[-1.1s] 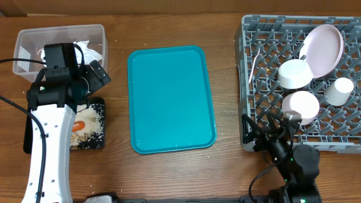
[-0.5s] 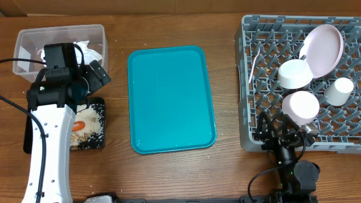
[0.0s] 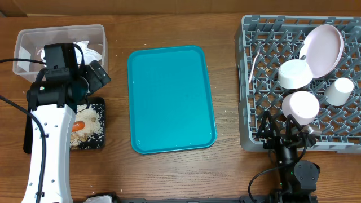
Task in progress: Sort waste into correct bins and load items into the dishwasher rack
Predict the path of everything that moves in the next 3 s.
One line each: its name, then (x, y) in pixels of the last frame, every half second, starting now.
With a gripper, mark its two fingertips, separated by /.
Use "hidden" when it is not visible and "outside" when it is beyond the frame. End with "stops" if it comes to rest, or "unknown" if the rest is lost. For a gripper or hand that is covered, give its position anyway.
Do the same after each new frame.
robot's left gripper: (77, 92)/(102, 74) (76, 92)/(102, 74) (68, 112)/(96, 92) (101, 113)/(128, 111) (100, 125)/(127, 123) (94, 120)/(123, 119) (94, 120)/(123, 119)

